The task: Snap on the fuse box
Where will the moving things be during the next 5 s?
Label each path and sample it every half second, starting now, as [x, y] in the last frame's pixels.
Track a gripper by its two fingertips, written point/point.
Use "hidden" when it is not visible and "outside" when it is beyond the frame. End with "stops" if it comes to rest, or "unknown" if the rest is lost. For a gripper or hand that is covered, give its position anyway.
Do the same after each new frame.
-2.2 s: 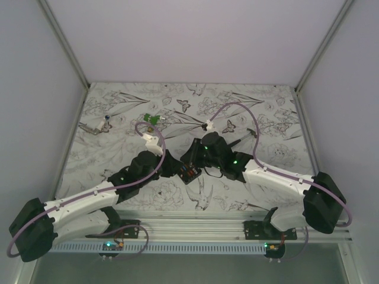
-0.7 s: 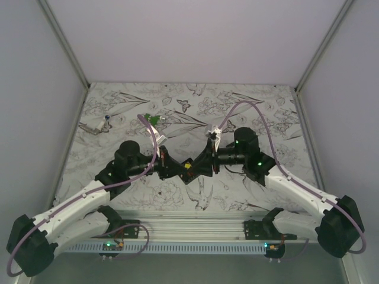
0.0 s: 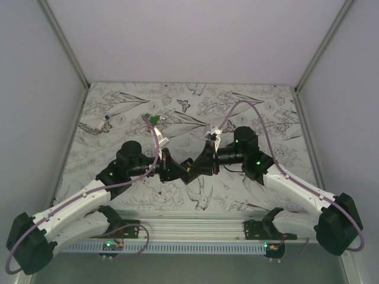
robot's left gripper: [188, 173]/[189, 173] [187, 171]/[188, 173] [163, 166]/[175, 168] [151, 170]/[167, 165] [150, 171]/[166, 166] stops
robot's right gripper: [189, 171]/[189, 168] [189, 170]/[189, 170] [187, 172]/[187, 172] [187, 176]/[187, 176] stops

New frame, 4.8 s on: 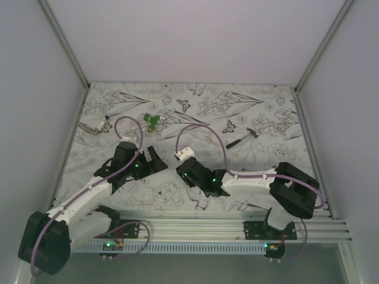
robot's left gripper: [151, 172]/[167, 166] [153, 175]/[168, 168] [159, 178]/[173, 172] [161, 177]/[175, 172] [164, 176]/[176, 171] [168, 174]/[176, 171] [172, 175]/[179, 172] stops

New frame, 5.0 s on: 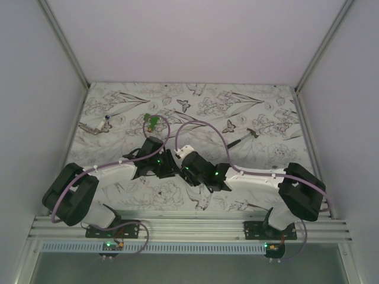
small yellow fuse: hidden hidden hidden hidden hidden [188, 186] [182, 187] [177, 188] [177, 188] hidden hidden
robot's left gripper: [175, 175]/[181, 172] [175, 175]/[181, 172] [176, 175]/[182, 173] [182, 178]/[188, 176] [183, 176]/[186, 175] [182, 175]/[185, 174] [177, 173]/[182, 172] [170, 178]/[176, 177] [170, 188]/[175, 188] [172, 189]/[176, 189] [161, 182]/[168, 182]
robot's right gripper: [190, 176]/[191, 175] [189, 175]/[189, 175] [192, 177]/[193, 176] [192, 176]/[193, 175] [194, 177]/[195, 176] [192, 178]/[195, 176] [190, 178]/[194, 175] [196, 174]/[206, 168] [209, 172]/[224, 166] [209, 171]/[225, 165] [201, 181]/[216, 172]

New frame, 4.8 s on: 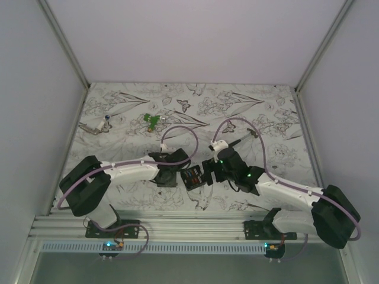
robot's left gripper: [166, 185]/[171, 185] [162, 180]/[169, 180] [160, 182]/[173, 182] [155, 180]/[168, 180] [154, 182]/[165, 181] [164, 178]/[172, 177] [166, 177]/[172, 176] [167, 176]/[171, 176] [167, 171]/[171, 171] [165, 176]/[173, 175] [168, 174]/[174, 174]
robot's right gripper: [204, 176]/[219, 168] [199, 185]/[212, 176] [198, 185]/[211, 176] [197, 186]/[210, 177] [198, 184]/[211, 175] [198, 182]/[212, 173] [198, 182]/[212, 173] [198, 182]/[212, 173] [195, 177]/[209, 168] stops

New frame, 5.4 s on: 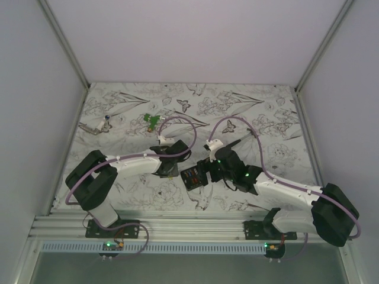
small yellow fuse: [171, 177] [168, 179] [168, 179] [169, 178] hidden hidden hidden hidden [181, 165] [184, 173] [184, 177]
robot's left gripper: [167, 175]/[173, 175] [165, 177]/[171, 176] [166, 177]/[170, 177] [168, 177]/[172, 176] [169, 170]/[173, 169] [172, 161]/[176, 160] [174, 161]/[178, 160] [173, 162]/[178, 161] [165, 155]/[176, 159] [180, 166]/[183, 170] [184, 171]/[186, 174]
robot's right gripper: [197, 176]/[212, 167] [198, 177]/[212, 168] [198, 176]/[212, 168] [197, 176]/[212, 167] [189, 176]/[202, 168] [177, 175]/[185, 168] [173, 168]/[177, 165] [175, 166]/[175, 166] [182, 165]/[182, 165] [185, 176]/[185, 176] [185, 178]/[185, 178]

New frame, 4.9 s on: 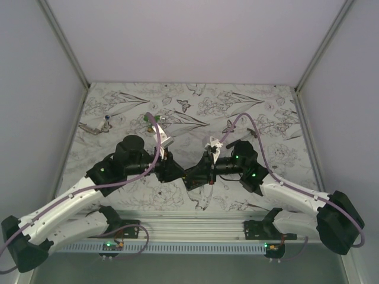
black fuse box: [193, 177] [193, 177] [193, 177] [193, 177] [193, 177] [188, 176] [184, 169] [182, 166] stops
small yellow fuse: [184, 177] hidden [183, 176] [179, 177] [175, 177] hidden hidden hidden hidden hidden hidden
robot's left gripper: [184, 170]/[186, 173] [186, 173]/[186, 175] [183, 170]/[184, 171] [174, 167]/[175, 167] [175, 174]/[175, 174] [175, 174]/[175, 174] [172, 173]/[172, 173] [166, 170]/[167, 169] [172, 167]/[172, 167] stops
robot's right gripper: [185, 178]/[185, 178] [185, 178]/[185, 178] [187, 176]/[188, 170] [207, 169]/[213, 167] [209, 183]/[213, 181] [195, 186]/[199, 184] [177, 184]/[180, 183] [175, 177]/[180, 175] [200, 170]/[205, 169] [192, 172]/[196, 170] [196, 172]/[203, 169]

